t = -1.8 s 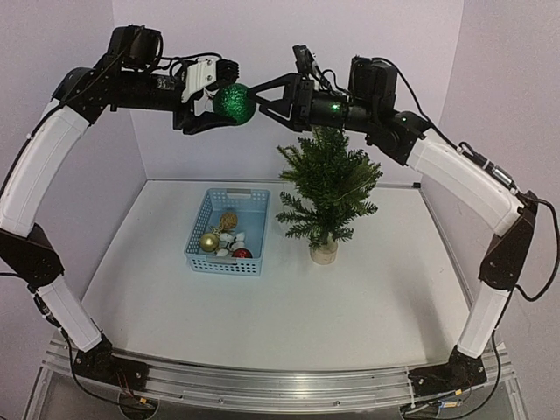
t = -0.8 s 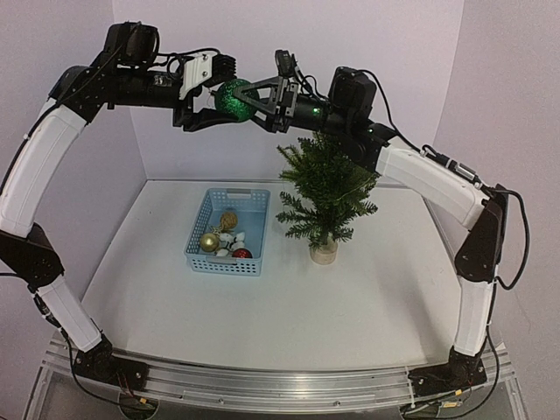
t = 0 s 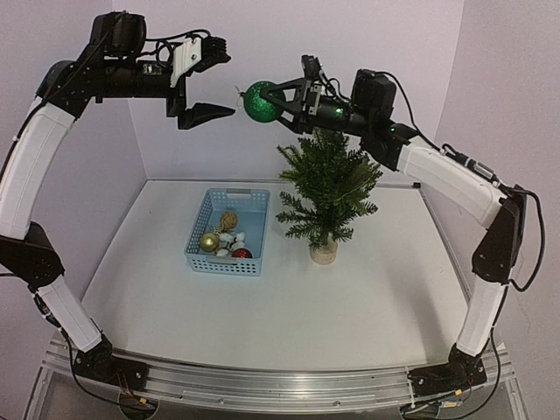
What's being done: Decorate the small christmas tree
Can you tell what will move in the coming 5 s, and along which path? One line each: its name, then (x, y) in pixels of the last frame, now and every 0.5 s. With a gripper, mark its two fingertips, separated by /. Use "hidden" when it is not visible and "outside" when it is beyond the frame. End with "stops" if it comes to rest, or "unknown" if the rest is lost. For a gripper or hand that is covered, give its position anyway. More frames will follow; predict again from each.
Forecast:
green glitter ball ornament: (264, 102) (358, 93) (386, 134) (406, 167) (400, 169) (398, 174) (400, 174) (398, 179) (396, 183) (396, 185) (394, 191)
robot's left gripper: (231, 60)/(234, 112) (240, 98)/(244, 142) (245, 145)/(257, 175) (250, 166)/(260, 197) (253, 167)/(264, 197) (253, 170)/(264, 200) (253, 174)/(263, 205) stops
robot's right gripper: (263, 93)/(267, 108) (357, 86)/(364, 107) (398, 129)/(405, 149) (407, 158)/(412, 175) (398, 161)/(402, 178) (395, 168)/(399, 188) (398, 163)/(400, 184) (397, 167)/(399, 189) (394, 173)/(397, 194) (394, 174)/(398, 195) (391, 181)/(396, 203)

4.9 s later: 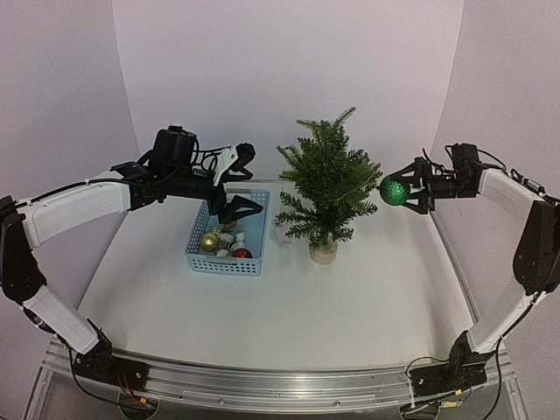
green glitter ball ornament: (395, 190) (392, 194) (390, 198) (384, 200) (380, 214) (375, 225) (371, 221) (377, 225) (375, 221) (371, 220) (370, 218)
tan woven twine ball ornament: (228, 220) (228, 220) (228, 220) (228, 220) (228, 220) (228, 220) (228, 220) (228, 220) (229, 219) (235, 193) (247, 158)
robot's left gripper: (252, 177)/(261, 209) (252, 176)/(261, 209) (252, 176)/(261, 208) (252, 175)/(261, 208) (245, 170)/(257, 199) (219, 198)/(232, 218) (221, 205)/(239, 219) (221, 221)/(235, 231) (223, 217)/(236, 225) (232, 203)/(240, 210) (234, 123)/(238, 134)
robot's right gripper: (392, 179)/(397, 201) (386, 185)/(392, 207) (385, 187)/(390, 209) (384, 183)/(390, 209) (385, 174)/(393, 200) (398, 144)/(409, 167) (404, 140)/(415, 164) (405, 142)/(416, 166) (405, 143)/(416, 167) (408, 129)/(417, 153) (369, 73)/(371, 94)

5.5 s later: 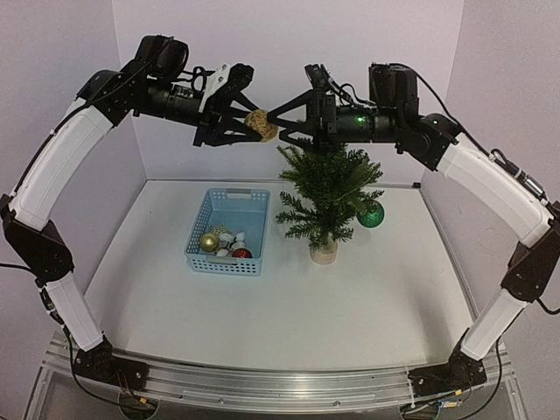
tan woven twine ball ornament: (261, 125) (270, 129) (281, 125) (338, 122) (409, 143) (411, 160) (404, 164) (404, 171) (405, 181) (400, 186) (394, 191)
robot's left gripper: (264, 117)/(262, 136) (273, 118)/(270, 139) (273, 113)/(269, 141) (268, 115)/(263, 163) (232, 152)/(242, 185) (232, 168)/(245, 196) stops
robot's right gripper: (269, 118)/(281, 136) (261, 122)/(268, 139) (262, 130)/(263, 133) (337, 108)/(339, 112) (391, 151)/(394, 157) (409, 158)/(412, 164) (397, 161)/(399, 167) (397, 173)/(399, 179) (399, 181)/(402, 187) (395, 186)/(398, 192) (392, 191)/(394, 197)

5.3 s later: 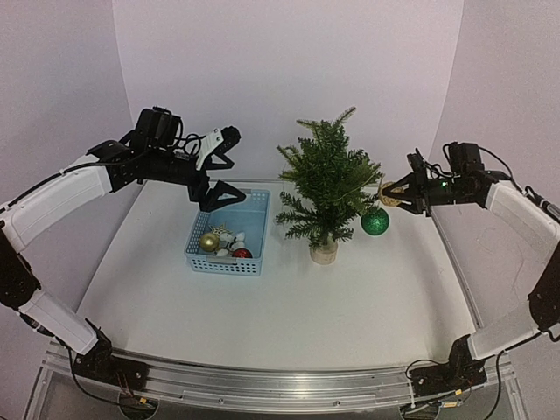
tan woven twine ball ornament: (390, 194) (392, 188) (390, 187) (395, 190) (411, 168) (411, 157) (409, 155) (414, 154) (413, 154) stops
robot's left gripper: (233, 165)/(244, 197) (245, 153)/(254, 187) (247, 154)/(256, 188) (247, 154)/(256, 188) (276, 131)/(283, 166) (332, 125)/(338, 150) (393, 154)/(400, 175) (386, 148)/(394, 164) (392, 160)/(392, 161) (390, 147)/(391, 147) (371, 159)/(372, 159)
robot's right gripper: (385, 194)/(387, 199) (385, 187)/(388, 192) (384, 189)/(386, 195) (389, 191)/(392, 196) (405, 167)/(408, 171) (404, 157)/(407, 161) (402, 154)/(405, 158) (406, 155)/(410, 159) (410, 150)/(412, 154) (406, 153)/(409, 157) (403, 155)/(405, 159)

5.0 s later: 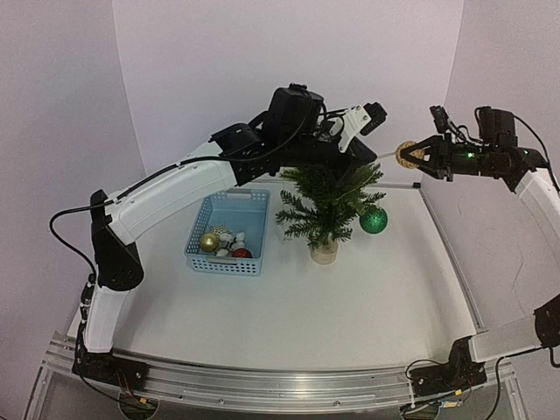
tan woven twine ball ornament: (409, 155) (407, 165) (408, 173) (410, 169) (409, 164) (408, 158) (405, 159) (401, 159) (396, 168) (393, 184) (392, 194)
robot's left gripper: (373, 158)/(373, 158) (383, 155)/(384, 155) (389, 166)/(389, 167) (387, 165)/(395, 177) (388, 158)/(399, 178) (375, 134)/(391, 165) stops
robot's right gripper: (403, 155)/(405, 159) (401, 163)/(405, 168) (400, 174)/(403, 178) (405, 172)/(409, 176) (406, 167)/(410, 171) (400, 159)/(404, 163) (397, 160)/(400, 165) (394, 161)/(397, 165) (389, 168)/(392, 172) (388, 186)/(391, 191) (386, 188)/(390, 196)

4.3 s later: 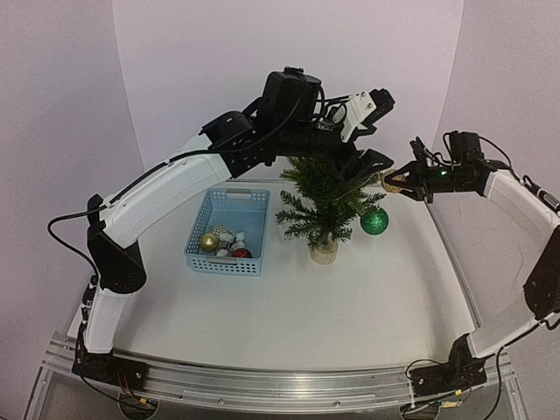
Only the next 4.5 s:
tan woven twine ball ornament: (393, 181) (394, 189) (389, 203) (378, 203) (373, 201) stops
red ball ornament: (242, 257) (242, 257) (242, 257) (242, 257) (242, 257) (242, 257) (242, 257) (242, 257) (243, 255) (246, 243)
robot's left gripper: (374, 132)/(390, 163) (374, 131)/(390, 163) (374, 131)/(390, 163) (363, 127)/(380, 161) (281, 104)/(302, 131) (222, 188)/(238, 206) (233, 230)/(241, 244) (236, 244)/(243, 257) (236, 252)/(244, 263) (241, 244)/(247, 252)
robot's right gripper: (387, 181)/(390, 186) (387, 189)/(390, 194) (384, 185)/(390, 199) (387, 180)/(398, 196) (404, 162)/(420, 175) (411, 145)/(427, 158) (398, 153)/(414, 166) stops

